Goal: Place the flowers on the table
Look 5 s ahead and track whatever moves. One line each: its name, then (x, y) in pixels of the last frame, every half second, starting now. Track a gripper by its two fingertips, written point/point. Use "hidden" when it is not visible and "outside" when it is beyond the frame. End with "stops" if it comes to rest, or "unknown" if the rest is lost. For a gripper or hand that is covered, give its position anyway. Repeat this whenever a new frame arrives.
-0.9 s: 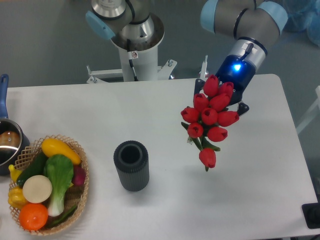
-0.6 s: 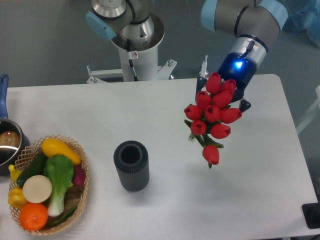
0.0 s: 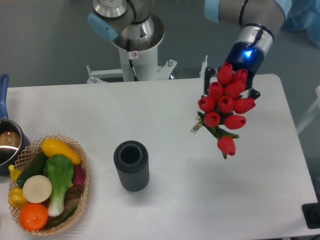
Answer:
red tulip bouquet: (223, 107) (227, 110) (238, 121) (226, 140) (214, 165) (208, 175) (207, 175) stops
gripper: (221, 122)/(207, 114) (224, 121)/(210, 115) (243, 120)/(229, 117) (235, 135)/(223, 131) (223, 161)/(212, 155) (218, 168)/(207, 162) (215, 170)/(204, 164) (221, 173)/(202, 162) (230, 175)/(205, 162) (240, 165)/(213, 153) (237, 157)/(208, 145)

